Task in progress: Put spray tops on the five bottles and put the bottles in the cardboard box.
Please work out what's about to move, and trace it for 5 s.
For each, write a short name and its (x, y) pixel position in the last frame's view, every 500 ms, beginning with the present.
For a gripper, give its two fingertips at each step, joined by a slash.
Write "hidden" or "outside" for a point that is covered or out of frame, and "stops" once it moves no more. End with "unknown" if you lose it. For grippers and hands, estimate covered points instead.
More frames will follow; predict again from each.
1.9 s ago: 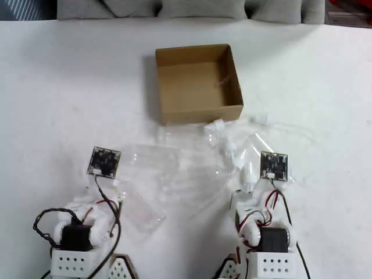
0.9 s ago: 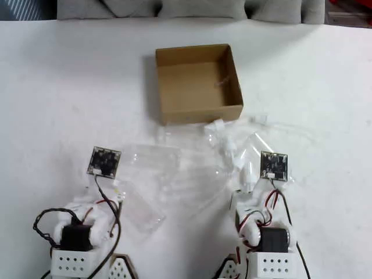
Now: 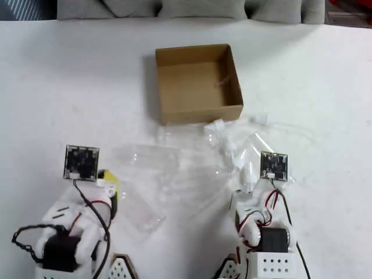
clear plastic bottle: (137, 206) (137, 206) (136, 207) (131, 214) (126, 217) (119, 212) (119, 210) (122, 210) (121, 210) (121, 210) (122, 203)
left gripper: (101, 170)/(107, 170) (122, 186)/(137, 189) (121, 197)/(146, 201) (118, 199)/(163, 204) (115, 202)/(153, 207) (111, 194)/(137, 199) (111, 185)/(139, 190) (111, 188)/(148, 197) (110, 195)/(155, 209) (111, 201)/(155, 215) (111, 196)/(147, 208)

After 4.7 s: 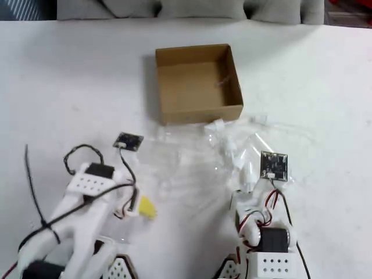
clear plastic bottle: (121, 210) (122, 199) (123, 186) stops
left gripper: (112, 203)/(154, 219) (111, 192)/(144, 203) (112, 182)/(143, 190) (112, 182)/(150, 189) (111, 180)/(156, 188) (112, 175)/(156, 184) (112, 174)/(157, 181) (112, 171)/(153, 179) (114, 178)/(153, 185) (115, 180)/(149, 187) (115, 181)/(144, 187)

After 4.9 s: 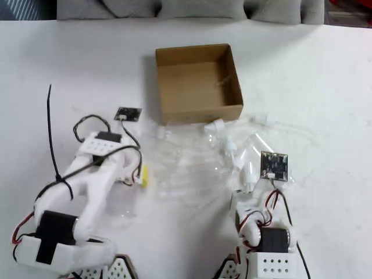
clear plastic bottle: (265, 159) (265, 159) (265, 159) (265, 159) (265, 159) (265, 159) (265, 159) (265, 159) (268, 162) (273, 169) hidden
right gripper: (239, 190)/(246, 189) (236, 190)/(244, 190) (229, 189)/(238, 188) (242, 179)/(249, 177) (261, 163)/(267, 160) (257, 153)/(263, 149) (252, 142)/(258, 137) (248, 136)/(253, 129) (253, 139)/(257, 129) (262, 142)/(266, 130) (253, 145)/(260, 134)

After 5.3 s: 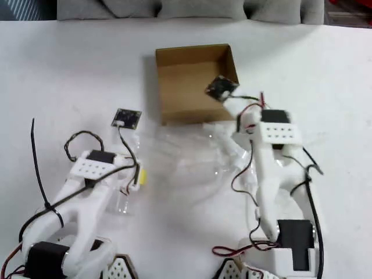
clear plastic bottle: (123, 180) (123, 180) (123, 180) (123, 180) (123, 180) (123, 180) (123, 180) (125, 169) (135, 151) (149, 145) (156, 150)
clear plastic bottle: (189, 139) (189, 140) (189, 145) (189, 148) stops
clear plastic bottle: hidden (276, 177) (276, 177) (276, 177) (276, 177) (276, 177) (274, 177) (280, 179) (285, 180) hidden hidden
white spray top: (214, 128) (213, 129) (209, 134) (206, 136) (205, 135) (204, 136) (203, 129) (231, 125) (246, 115) (236, 89) (210, 56)
white spray top: (230, 146) (230, 148) (228, 158) (225, 167) (225, 169) (223, 169) (223, 169) (224, 171) stops
left gripper: (112, 177)/(142, 184) (112, 177)/(142, 184) (112, 177)/(142, 184) (112, 177)/(142, 184) (112, 177)/(142, 184) (112, 177)/(142, 184) (112, 177)/(142, 184) (114, 164)/(144, 170) (124, 143)/(154, 149) (140, 130)/(173, 138) (149, 130)/(182, 141)
right gripper: (248, 146)/(256, 136) (233, 136)/(244, 126) (221, 138)/(233, 127) (213, 140)/(223, 128) (211, 143)/(216, 127) (210, 146)/(212, 129) (209, 139)/(211, 123) (234, 140)/(239, 126) (247, 133)/(257, 123) (233, 104)/(247, 99) (200, 66)/(220, 61)

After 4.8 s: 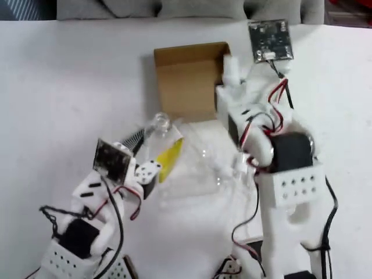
clear plastic bottle: (155, 148) (157, 152) stops
white spray top: (231, 71) (179, 35) (169, 37) (171, 49) (167, 60) (161, 70) (155, 81) (159, 95) (162, 109) (164, 118) (162, 118)
left gripper: (148, 128)/(183, 138) (150, 133)/(182, 144) stops
right gripper: (224, 84)/(240, 80) (163, 40)/(190, 34) (153, 41)/(181, 35) (155, 54)/(182, 49) (152, 66)/(178, 60) (148, 78)/(172, 71) (144, 90)/(166, 83) (158, 84)/(175, 79) (171, 78)/(184, 75) (178, 79)/(189, 77) (175, 91)/(185, 88)

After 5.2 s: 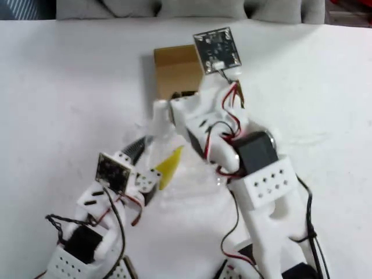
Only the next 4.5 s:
cardboard box: (197, 83) (197, 83) (197, 83) (197, 83) (197, 83) (195, 84) (194, 86) (196, 91) (197, 101) (198, 107)
clear plastic bottle: (159, 146) (159, 146) (159, 146) (159, 146) (159, 146) (159, 146) (159, 146) (158, 147) (156, 150) (155, 152)
clear plastic bottle: (191, 147) (191, 147) (191, 147) (191, 147) (191, 147) (191, 148) (191, 148) (191, 151) (192, 158) (192, 162)
right gripper: (174, 96)/(184, 93) (165, 102)/(176, 99) (188, 82)/(198, 79) (218, 77)/(229, 75) (227, 90)/(242, 87) (226, 98)/(242, 94) (227, 102)/(236, 96) (230, 106)/(239, 100) (231, 119)/(239, 113) (232, 127)/(239, 120)

